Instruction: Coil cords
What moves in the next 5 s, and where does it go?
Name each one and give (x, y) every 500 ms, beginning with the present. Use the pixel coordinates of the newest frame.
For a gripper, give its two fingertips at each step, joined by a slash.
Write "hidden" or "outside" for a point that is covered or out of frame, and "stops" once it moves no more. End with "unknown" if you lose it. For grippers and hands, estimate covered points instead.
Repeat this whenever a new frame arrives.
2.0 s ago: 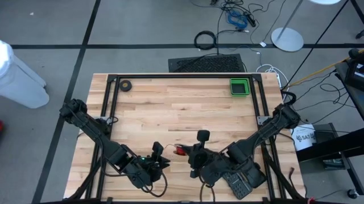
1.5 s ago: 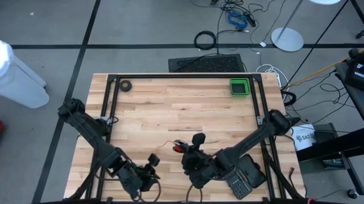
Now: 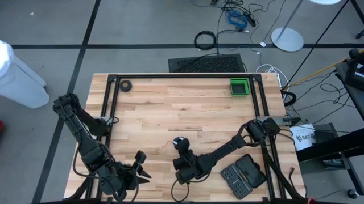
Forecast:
robot's left gripper: (151, 178)/(149, 181) (151, 178)/(149, 181) (154, 171)/(153, 174) (174, 142)/(174, 146) (184, 124)/(184, 124) (176, 123)/(176, 123) (173, 114)/(173, 114) (166, 118)/(166, 118) (160, 121)/(160, 121) (154, 122)/(154, 122) (149, 119)/(149, 119)
robot's right gripper: (178, 144)/(178, 144) (178, 147)/(178, 144) (183, 151)/(183, 146) (197, 137)/(197, 137) (217, 124)/(217, 124) (219, 129)/(219, 129) (219, 133)/(219, 133) (219, 132)/(219, 132) stops

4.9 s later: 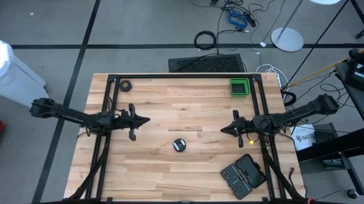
robot's left gripper: (150, 120)/(150, 120) (145, 119)/(145, 119) (142, 118)/(142, 118) (142, 118)/(142, 118) (142, 118)/(142, 118) (142, 118)/(142, 118) (142, 118)/(142, 119) (142, 122)/(142, 123) (144, 121)/(144, 121) (142, 123)/(142, 123) (142, 125)/(142, 125)
robot's right gripper: (220, 131)/(220, 131) (221, 130)/(221, 130) (222, 130)/(222, 130) (227, 128)/(227, 128) (229, 127)/(229, 127) (227, 124)/(227, 124) stops

